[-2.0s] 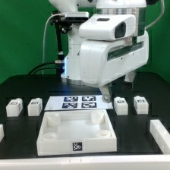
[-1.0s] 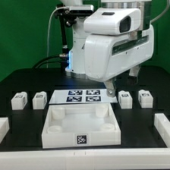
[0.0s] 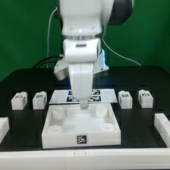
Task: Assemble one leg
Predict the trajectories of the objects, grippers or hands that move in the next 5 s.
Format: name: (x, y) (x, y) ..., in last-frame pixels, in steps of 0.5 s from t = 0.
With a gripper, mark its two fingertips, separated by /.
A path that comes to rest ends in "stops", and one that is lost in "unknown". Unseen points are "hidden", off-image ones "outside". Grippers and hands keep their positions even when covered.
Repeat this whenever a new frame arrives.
white square tabletop: (81, 125) (81, 125) (81, 129) (83, 131) (94, 132) (115, 134) (126, 136) (126, 136) stops
robot gripper: (84, 109)/(84, 94) (79, 120)/(79, 104) (79, 116)/(79, 112) (81, 116)/(81, 114) (92, 117)/(91, 114) (109, 119)/(108, 116) (118, 121)/(116, 116) (119, 123)/(116, 114) (119, 125)/(115, 111) (125, 116)/(119, 102) (133, 101)/(127, 88)

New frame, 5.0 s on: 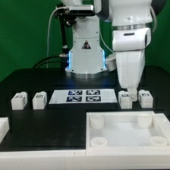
white table leg with tags: (146, 99) (146, 99) (146, 99) (146, 99) (146, 99) (146, 99) (146, 99) (146, 99) (148, 96) (150, 92) (151, 88)
robot gripper: (133, 101)/(127, 88) (136, 99)/(153, 87) (136, 96)/(162, 89) (137, 95)/(165, 92) (137, 96)/(163, 94) (137, 98)/(161, 96) (133, 101)/(158, 100) (139, 102)/(153, 101) (142, 98)/(154, 97) (143, 94)/(157, 92) (145, 90)/(160, 88)

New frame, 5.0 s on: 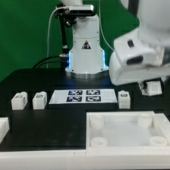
white table leg with tags: (151, 88) (151, 76) (152, 81) (152, 81) (151, 78) (152, 80) (154, 95) (156, 105) (157, 112) (158, 119) (158, 123)
robot gripper: (145, 90)/(160, 88) (143, 73)/(160, 69) (144, 75)/(161, 70) (144, 75)/(161, 70) (141, 71)/(159, 66) (142, 69)/(162, 64) (143, 84)/(163, 79) (145, 95)/(165, 89) (146, 103)/(166, 96) (147, 110)/(167, 104) (143, 117)/(168, 107)

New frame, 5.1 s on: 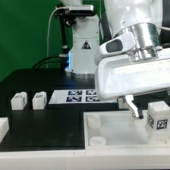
robot gripper: (141, 118)/(168, 107) (139, 118)/(168, 107) (140, 119)/(168, 107) (143, 119)/(168, 107) (145, 119)/(168, 107) (147, 118)/(168, 107) (148, 116)/(167, 112) (149, 112)/(165, 116) (147, 112)/(165, 118) (142, 116)/(168, 119) (143, 116)/(168, 120)

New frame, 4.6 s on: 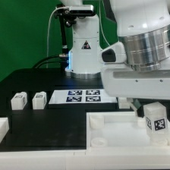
robot gripper: (141, 116)/(168, 119) (144, 116)/(168, 120) (146, 116)/(168, 121) (149, 115)/(167, 122) (148, 116)/(166, 123) (142, 120)/(168, 119) (143, 124)/(168, 116) (150, 122)/(168, 117) (147, 119)/(167, 122) (146, 118)/(168, 124) (145, 117)/(168, 126)

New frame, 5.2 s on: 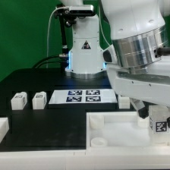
robot gripper: (144, 117)/(168, 127) (145, 118)/(168, 125) (147, 118)/(168, 124) (149, 118)/(166, 124) (152, 117)/(165, 127) (146, 118)/(168, 124) (141, 122)/(168, 119) (147, 121)/(168, 120) (150, 117)/(164, 124) (152, 115)/(163, 128) (149, 116)/(166, 128)

